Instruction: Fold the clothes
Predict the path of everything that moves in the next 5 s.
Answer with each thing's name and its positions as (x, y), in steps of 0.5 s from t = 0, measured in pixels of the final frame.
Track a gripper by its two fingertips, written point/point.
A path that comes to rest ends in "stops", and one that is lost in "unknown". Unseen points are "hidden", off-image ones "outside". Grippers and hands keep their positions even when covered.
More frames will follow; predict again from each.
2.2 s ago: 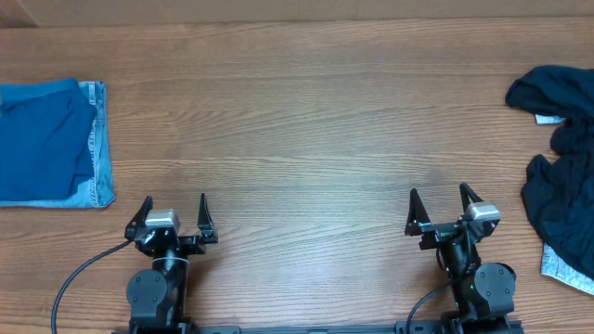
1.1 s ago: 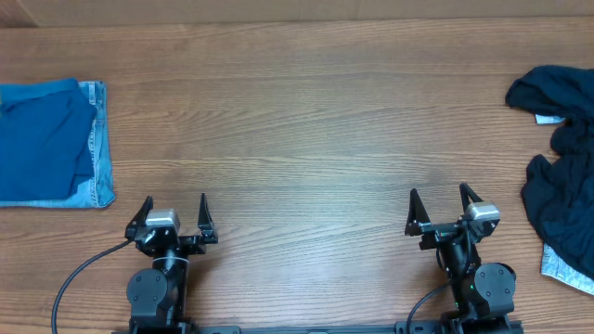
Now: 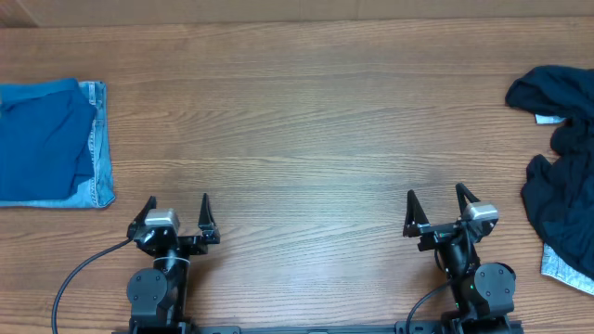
dark navy T-shirt: (566, 169) (566, 169) (566, 169) (566, 169) (566, 169) (566, 169) (566, 169) (564, 168) (512, 141) (447, 128) (378, 133)
crumpled black garment: (575, 181) (575, 181) (575, 181) (575, 181) (575, 181) (575, 181) (575, 181) (575, 181) (572, 179) (562, 175) (553, 170)
robot's left gripper: (155, 198)/(204, 193) (152, 200)/(203, 195) (166, 189)/(216, 186) (169, 191)/(218, 188) (169, 191)/(218, 188) (170, 194)/(219, 191) stops
robot's right gripper: (408, 191)/(454, 186) (429, 182)/(479, 187) (409, 168)/(458, 175) (542, 144)/(578, 183) (573, 204)/(590, 242) (571, 211)/(584, 240) (570, 215)/(581, 239) (564, 225)/(564, 225) (455, 92)/(455, 92) (287, 121)/(287, 121) (247, 103)/(248, 103)

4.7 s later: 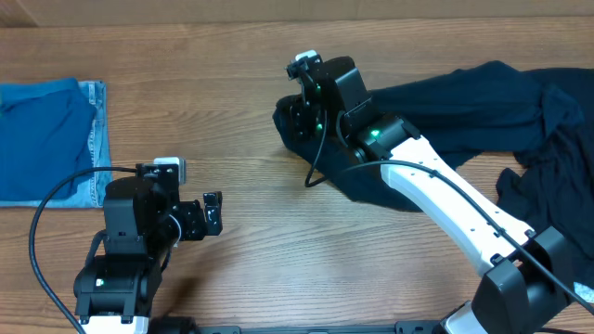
dark navy T-shirt: (427, 130) (345, 135) (339, 140) (333, 144) (327, 148) (327, 148) (327, 148) (327, 148) (326, 148) (320, 146) (309, 147)
robot's left gripper: (170, 197)/(219, 193) (170, 197)/(219, 194) (175, 197)/(223, 195) (220, 198)/(254, 195) (264, 203)/(295, 193) (275, 201)/(285, 196) (270, 206)/(285, 198) (264, 201)/(281, 190) (272, 196)/(272, 195) (218, 169)/(218, 169) (167, 176)/(167, 176)
robot's right gripper: (281, 108)/(281, 108) (221, 106)/(221, 106) (328, 94)/(370, 95) (394, 109)/(438, 120) (394, 116)/(439, 127) (394, 118)/(439, 129) (394, 119)/(439, 130) (394, 119)/(439, 130) (394, 121)/(439, 132) (397, 138)/(443, 149) (399, 139)/(444, 149)

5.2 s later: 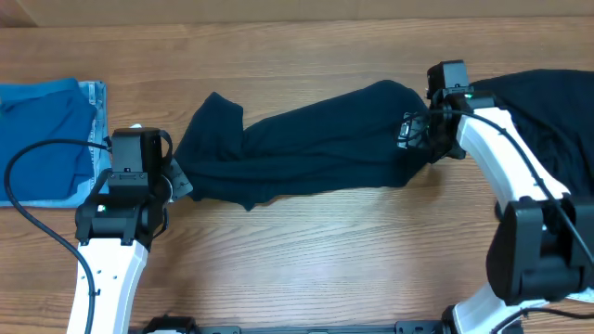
robot's left gripper: (165, 176)/(165, 176) (165, 177)/(165, 177) (165, 177)/(165, 177) (165, 178)/(165, 178) (166, 178)/(166, 178) (159, 161)/(159, 161) (153, 146)/(153, 146) (169, 164)/(174, 162) (175, 176)/(192, 170) (194, 191)/(217, 182) (204, 191)/(225, 182)
robot's right gripper: (404, 141)/(441, 150) (406, 139)/(427, 144) (417, 147)/(418, 147) (425, 132)/(429, 133) (435, 133)/(435, 133) (486, 90)/(486, 90) (485, 102)/(485, 102) (482, 112)/(482, 112) (481, 116)/(481, 116) stops

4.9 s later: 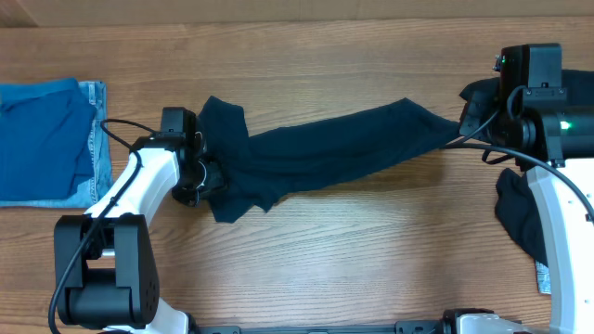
dark navy T-shirt: (299, 155) (299, 155) (299, 155) (299, 155) (299, 155) (310, 153) (301, 159) (301, 160) (298, 158) (288, 149) (277, 141)
robot's left gripper: (204, 192)/(225, 183) (197, 196)/(220, 187) (202, 187)/(219, 181) (203, 187)/(220, 180) (214, 186)/(214, 186) (202, 162)/(202, 162) (193, 151)/(196, 150) (188, 159)/(206, 154) (205, 173)/(221, 168) (222, 170)/(222, 170) (144, 115)/(144, 115)

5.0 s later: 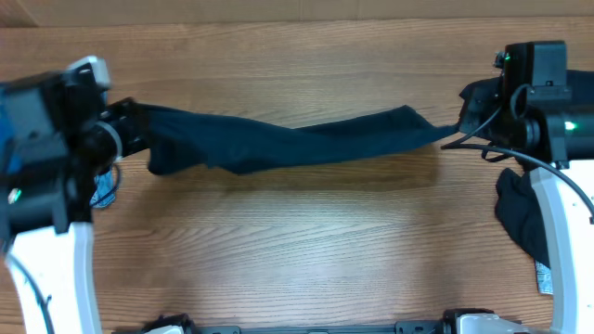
dark navy T-shirt: (277, 141) (286, 159) (289, 180) (284, 158) (283, 138) (284, 120) (284, 102) (285, 108) (287, 119) (289, 131) (289, 135)
robot's left gripper: (144, 115)/(144, 115) (128, 128)/(129, 128) (125, 138)/(125, 138) (112, 98)/(112, 98) (110, 95)/(110, 95) (112, 110)/(112, 110) (116, 39)/(116, 39) (131, 14)/(131, 14) (160, 140)/(160, 140) (154, 168)/(154, 168) (157, 181)/(157, 181)
robot's right gripper: (476, 113)/(476, 113) (511, 109)/(511, 109) (526, 119)/(526, 119) (488, 86)/(488, 87) (498, 83)/(499, 84) (511, 95)/(511, 95) (467, 19)/(467, 19) (469, 25)/(469, 25) (449, 126)/(449, 126) (446, 168)/(446, 168) (446, 169)/(447, 169)

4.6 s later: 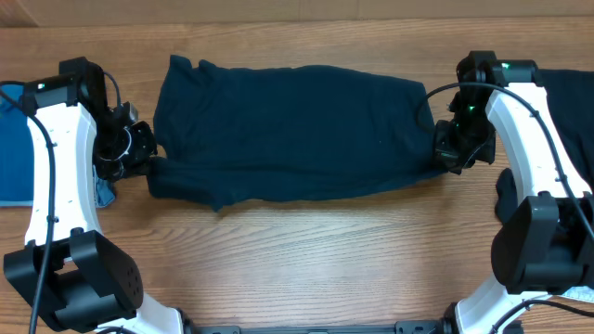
robot's left gripper: (154, 171)/(154, 171) (159, 184)/(159, 184) (165, 192)/(166, 192) (150, 166)/(152, 165) (148, 162)/(152, 160) (147, 173)/(164, 164) (141, 193)/(164, 181) (163, 189)/(184, 180) (156, 188)/(176, 181) (173, 188)/(173, 188) (180, 187)/(180, 187)
robot's right gripper: (446, 168)/(446, 168) (446, 170)/(447, 170) (441, 173)/(441, 173) (439, 146)/(439, 146) (431, 139)/(438, 142) (424, 140)/(446, 147) (433, 153)/(438, 155) stops

